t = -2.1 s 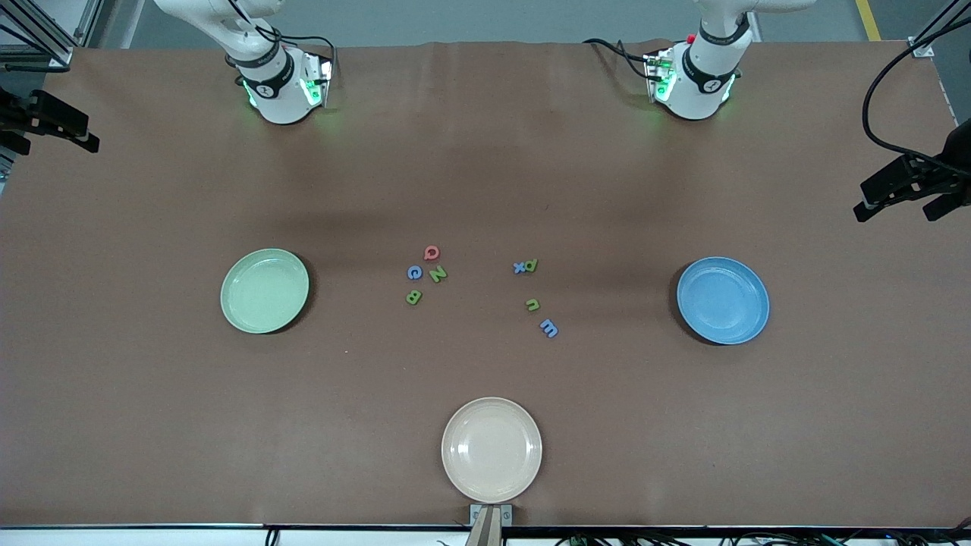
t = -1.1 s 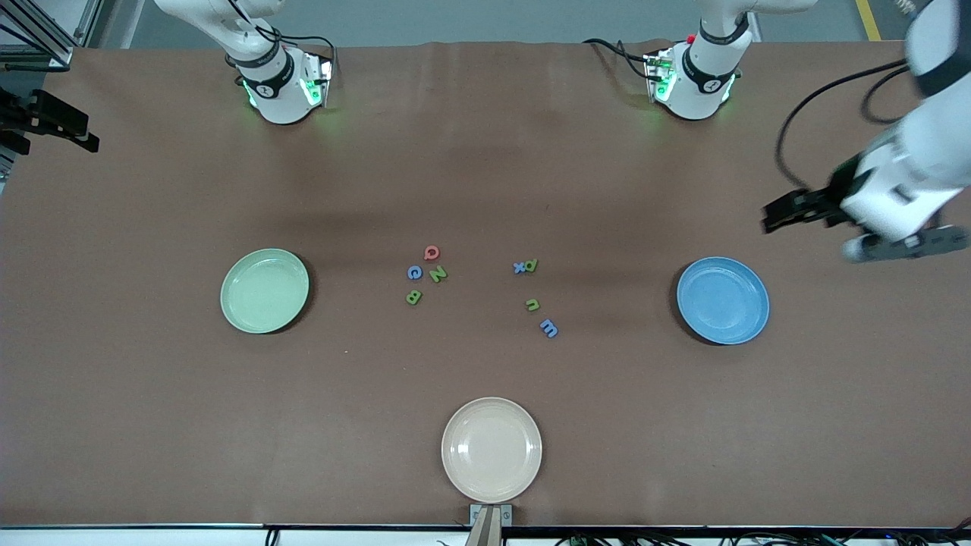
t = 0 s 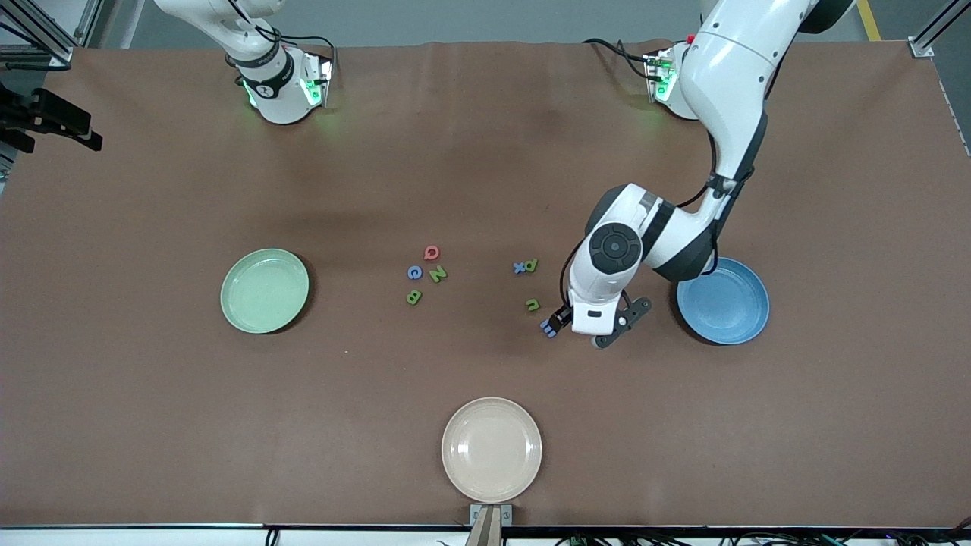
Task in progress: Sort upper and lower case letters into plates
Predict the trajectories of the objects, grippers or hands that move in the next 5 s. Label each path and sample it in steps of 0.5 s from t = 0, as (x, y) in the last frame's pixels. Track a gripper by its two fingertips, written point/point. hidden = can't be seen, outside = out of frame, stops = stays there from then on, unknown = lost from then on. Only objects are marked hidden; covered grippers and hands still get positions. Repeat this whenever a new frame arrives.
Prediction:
blue letter m: (548, 328) (548, 328) hidden hidden hidden hidden hidden hidden hidden (736, 291) (734, 290)
robot's left gripper: (561, 323)/(592, 297) (547, 329)/(575, 303) (537, 332)/(564, 307) (537, 337)/(560, 317) (541, 333)/(551, 325) (560, 338)/(569, 330) (634, 299)/(644, 293) (690, 292)/(701, 288) (729, 290)/(740, 287) (730, 290)/(743, 286) (698, 297)/(732, 289)
robot's right gripper: (37, 148)/(99, 145) (30, 145)/(93, 144) (54, 187)/(113, 187) (118, 227)/(170, 234) (242, 247)/(285, 265) (350, 255)/(387, 275) (393, 273)/(427, 290) (407, 285)/(435, 298) (413, 288)/(433, 297) (407, 291)/(427, 300) (409, 295)/(419, 300)

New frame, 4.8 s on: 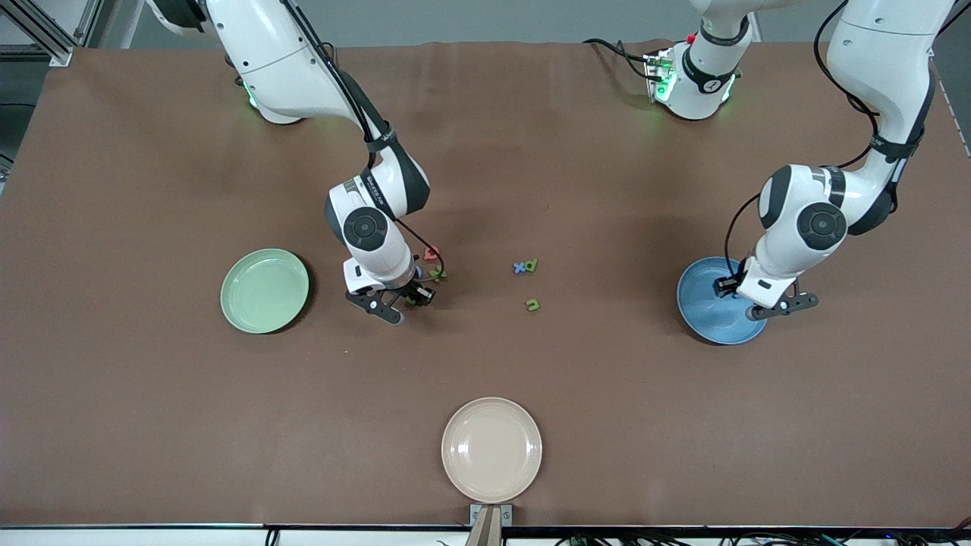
green letter B: (413, 297) hidden hidden hidden (278, 275) stops
robot's left gripper: (721, 295)/(745, 289) (647, 298)/(688, 289) (569, 302)/(608, 293) (531, 309)/(568, 298) (521, 308)/(557, 298) (523, 307)/(549, 300) (528, 307)/(541, 304) (537, 312)/(548, 309) (628, 308)/(641, 306) (691, 304)/(703, 303) (722, 314)/(735, 313)
robot's right gripper: (407, 293)/(422, 301) (392, 299)/(402, 304) (308, 306)/(319, 309) (270, 291)/(281, 293) (270, 276)/(280, 278) (252, 276)/(280, 280) (264, 274)/(300, 283) (334, 261)/(368, 276) (378, 264)/(408, 281) (395, 275)/(416, 288) (404, 269)/(424, 282)

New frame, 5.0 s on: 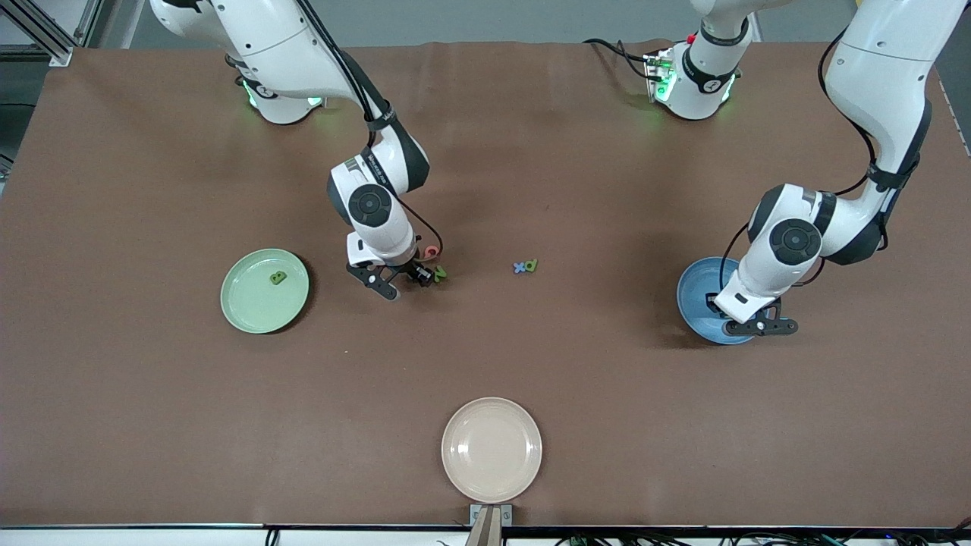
blue letter G: (414, 273) (414, 274) (412, 276) (395, 278) (318, 278) (270, 281) (257, 279) stops
robot's left gripper: (723, 314)/(735, 314) (723, 316)/(736, 316) (693, 310)/(735, 310) (609, 286)/(652, 285) (548, 261)/(586, 265) (536, 256)/(559, 262) (531, 255)/(553, 263) (528, 251)/(546, 259) (526, 257)/(542, 263) stops
robot's right gripper: (404, 268)/(424, 282) (408, 263)/(426, 275) (409, 267)/(423, 276) (397, 277)/(408, 284) (305, 282)/(318, 288) (264, 281)/(278, 284) (245, 277)/(258, 280) (249, 273)/(263, 276) (243, 269)/(279, 278) (319, 262)/(358, 267) (388, 249)/(428, 245)

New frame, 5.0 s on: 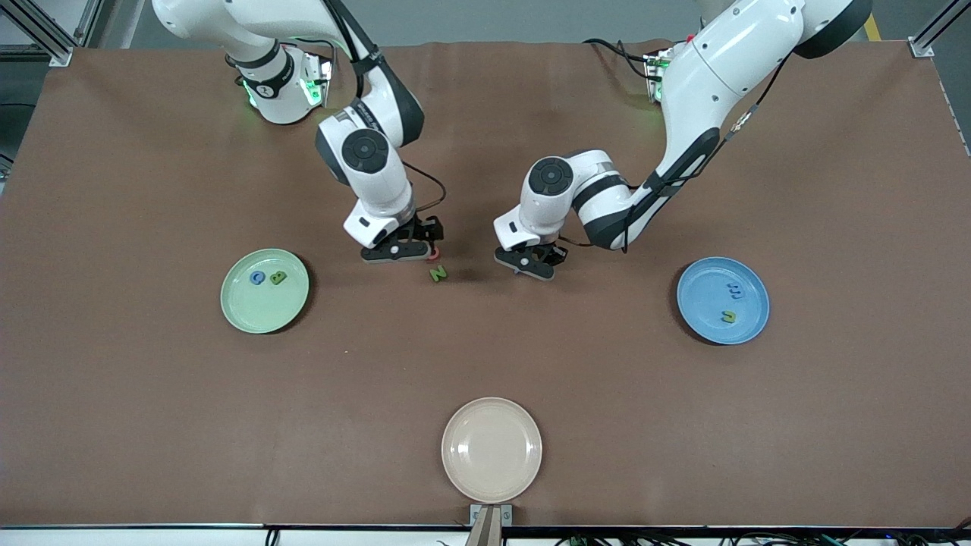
robot's left gripper: (523, 258)/(539, 264) (525, 260)/(538, 266) (526, 264)/(536, 268) (529, 268)/(538, 271) (536, 280)/(546, 284) (582, 298)/(593, 300) (655, 295)/(666, 296) (716, 288)/(727, 289) (717, 289)/(728, 291) (711, 290)/(722, 293) (697, 293)/(730, 300)
robot's right gripper: (391, 249)/(431, 245) (432, 255)/(470, 250) (433, 261)/(469, 256) (432, 266)/(461, 261) (434, 268)/(457, 264) (427, 275)/(450, 268) (419, 280)/(444, 272) (419, 281)/(443, 273) (423, 281)/(440, 275) (411, 280)/(424, 276) (310, 297)/(324, 292)

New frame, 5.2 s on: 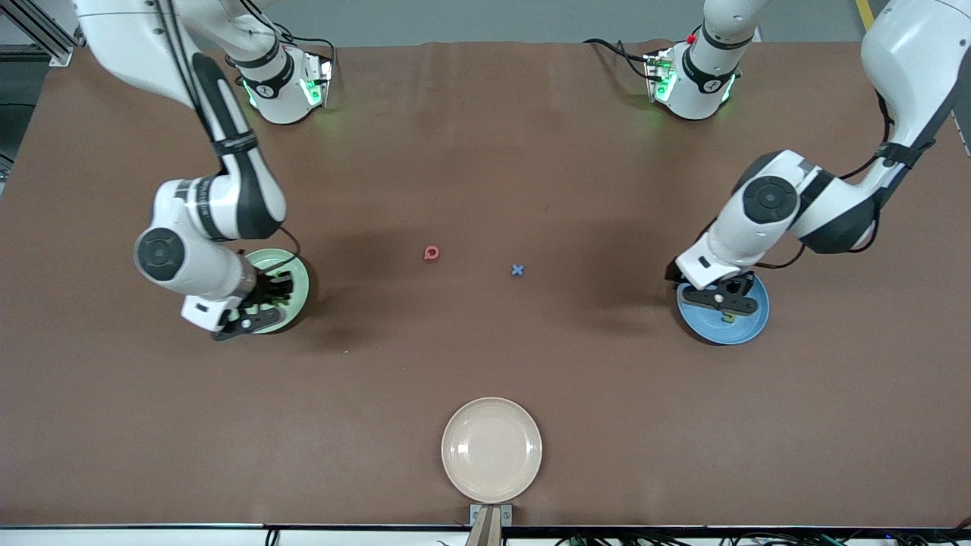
robot's left gripper: (675, 286)/(717, 294) (568, 273)/(611, 274) (510, 269)/(550, 267) (500, 272)/(539, 271) (501, 270)/(532, 269) (504, 268)/(527, 268) (506, 270)/(525, 270) (511, 271)/(522, 271) (526, 279)/(538, 278) (601, 287)/(614, 288) (690, 284)/(702, 286)
robot's right gripper: (271, 301)/(285, 296) (247, 306)/(261, 301) (240, 304)/(256, 299) (236, 300)/(274, 291) (297, 281)/(337, 285) (355, 255)/(389, 274) (384, 249)/(415, 269) (400, 243)/(429, 265) (420, 243)/(442, 262) (428, 247)/(444, 262) (426, 252)/(436, 261)

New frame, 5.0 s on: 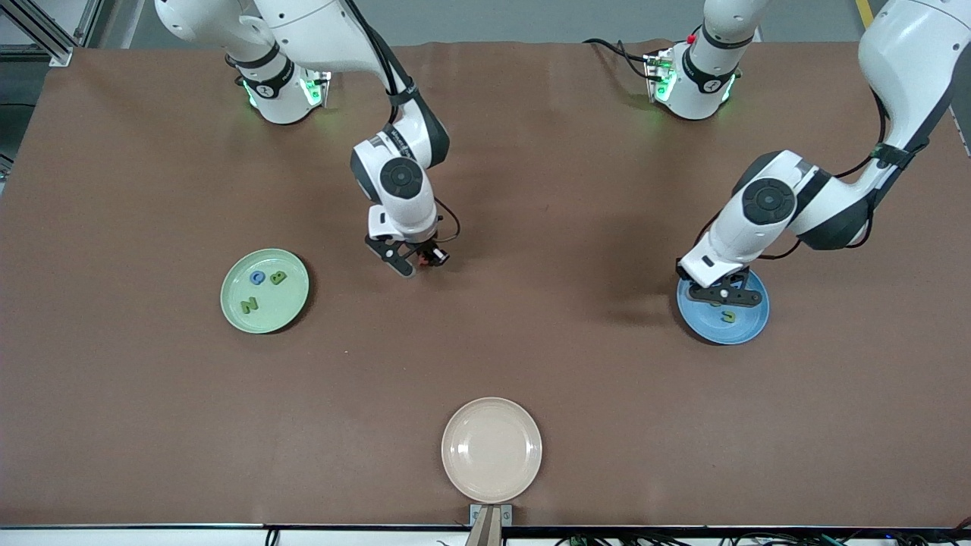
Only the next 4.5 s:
red letter Q: (428, 258) (366, 270) (304, 282) (282, 288) stops
robot's left gripper: (692, 284)/(705, 285) (708, 278)/(720, 279) (704, 278)/(726, 281) (701, 280)/(742, 286) (704, 284)/(745, 289) (687, 277)/(727, 284) (679, 265)/(719, 273) (676, 279)/(718, 284) (764, 280)/(815, 281) (878, 204)/(941, 203)
robot's right gripper: (423, 252)/(433, 261) (356, 268)/(369, 275) (285, 277)/(299, 282) (269, 286)/(283, 291) (273, 287)/(287, 292) (281, 288)/(294, 293) (268, 282)/(298, 292) (225, 290)/(266, 295) (155, 290)/(203, 294) (122, 287)/(172, 290)

